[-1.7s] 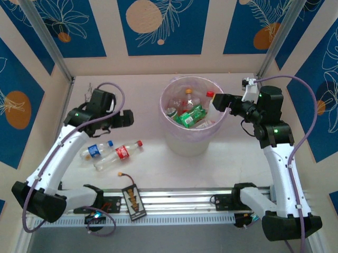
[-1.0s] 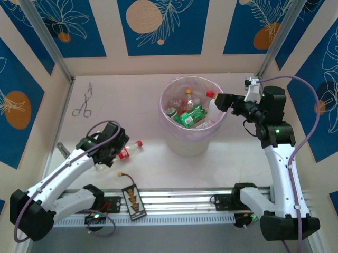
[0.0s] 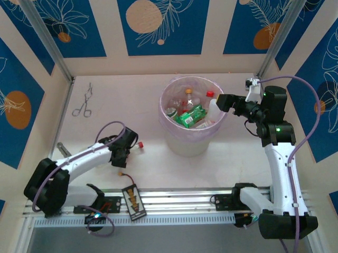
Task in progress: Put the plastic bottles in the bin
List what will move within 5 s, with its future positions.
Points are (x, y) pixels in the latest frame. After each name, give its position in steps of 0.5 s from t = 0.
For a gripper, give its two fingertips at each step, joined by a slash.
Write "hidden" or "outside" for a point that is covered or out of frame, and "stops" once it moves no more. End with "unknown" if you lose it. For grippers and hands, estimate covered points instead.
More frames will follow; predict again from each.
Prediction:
clear bottle with red label: (117, 157) (118, 154) (117, 147) (119, 112) (141, 68) (177, 71) (193, 79) (196, 92) (201, 100) (204, 107) (203, 107)
clear bottle with blue label: hidden hidden (93, 130) (94, 130) (95, 132) (95, 136) (95, 138) stops
robot's left gripper: (122, 160)/(126, 143) (126, 159)/(128, 146) (126, 152)/(129, 141) (121, 121)/(127, 111) (148, 74)/(159, 73) (180, 72)/(190, 76) (190, 94)/(198, 98) (190, 102)/(197, 108) (188, 99)/(201, 110) (199, 92)/(209, 99) (204, 100)/(211, 105)

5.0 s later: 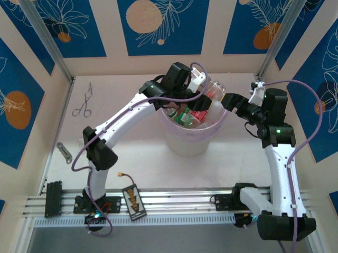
clear bottle with blue label: (95, 140) (95, 140) (95, 140) (95, 140) (95, 140) (95, 140) (95, 140) (95, 140) (93, 141) (92, 142) (89, 125)
robot's left gripper: (204, 100)/(211, 105) (198, 99)/(205, 103) (197, 99)/(206, 104) (191, 97)/(206, 106) (187, 94)/(204, 103) (132, 89)/(152, 91) (86, 137)/(98, 121) (91, 148)/(95, 130) (95, 149)/(97, 136) (95, 148)/(96, 138) (94, 136)/(97, 126)
robot's right gripper: (224, 97)/(236, 103) (226, 97)/(237, 103) (225, 97)/(237, 102) (225, 96)/(237, 102) (225, 95)/(237, 101) (224, 96)/(235, 101) (224, 96)/(235, 102) (224, 98)/(236, 104) (225, 99)/(236, 105) (221, 103)/(230, 108) (217, 103)/(223, 107)

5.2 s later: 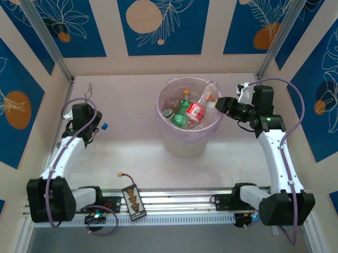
clear bottle with red label: (200, 105) (188, 108) (183, 109) stops
clear bottle with blue label: (88, 117) (91, 88) (113, 83) (147, 92) (152, 100) (154, 101) (156, 104) (155, 107) (154, 110) stops
white bin with plastic liner: (188, 116) (179, 120) (174, 122) stops
green plastic bottle: (182, 114) (173, 119) (168, 122) stops
robot's left gripper: (91, 124)/(96, 115) (90, 99)/(97, 92) (120, 67)/(128, 64) (154, 97)/(162, 96) (151, 107)/(160, 106) (151, 107)/(161, 106) (151, 104)/(166, 102) (145, 93)/(159, 92) (153, 101)/(162, 100) (142, 91)/(158, 91) (105, 100)/(127, 101)
robot's right gripper: (215, 103)/(221, 106) (206, 102)/(211, 104) (195, 104)/(201, 105) (195, 105)/(202, 106) (195, 105)/(202, 106) (196, 104)/(202, 105) (196, 105)/(203, 106) (196, 105)/(203, 106) (196, 105)/(202, 106) (196, 100)/(205, 101) (214, 92)/(230, 95)

